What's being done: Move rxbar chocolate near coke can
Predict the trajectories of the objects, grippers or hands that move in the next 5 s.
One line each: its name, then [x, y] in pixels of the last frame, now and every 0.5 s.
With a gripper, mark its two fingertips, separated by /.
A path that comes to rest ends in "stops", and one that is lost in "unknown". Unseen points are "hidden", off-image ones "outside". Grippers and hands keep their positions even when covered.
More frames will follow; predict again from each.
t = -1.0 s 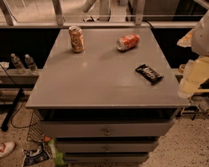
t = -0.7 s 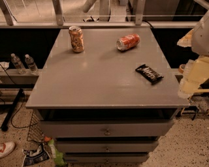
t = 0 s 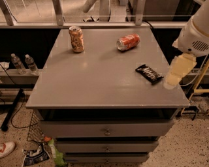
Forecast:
black rxbar chocolate bar: [149, 74] [149, 74] [149, 74] [149, 74] [149, 74] [149, 74] [150, 74] [148, 71] [145, 61] [143, 62] [140, 59]
robot gripper with yellow fingers: [168, 86]/[173, 45] [163, 84]/[177, 51] [159, 83]/[176, 55] [153, 84]/[171, 59] [147, 86]/[164, 63] [144, 85]/[160, 65] [147, 80]/[154, 71] [147, 76]/[152, 68] [144, 66]/[149, 58] [142, 67]/[148, 59] [139, 64]/[144, 56]

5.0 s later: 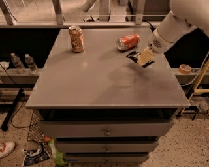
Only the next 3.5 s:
black rxbar chocolate bar: [140, 59] [138, 56] stops
robot gripper with yellow fingers: [139, 64]/[144, 56] [136, 60]/[141, 53] [136, 59]/[140, 52] [136, 59]/[140, 53] [135, 59]/[140, 53] [133, 59]/[141, 49] [130, 59]/[143, 46] [128, 59]/[144, 43]

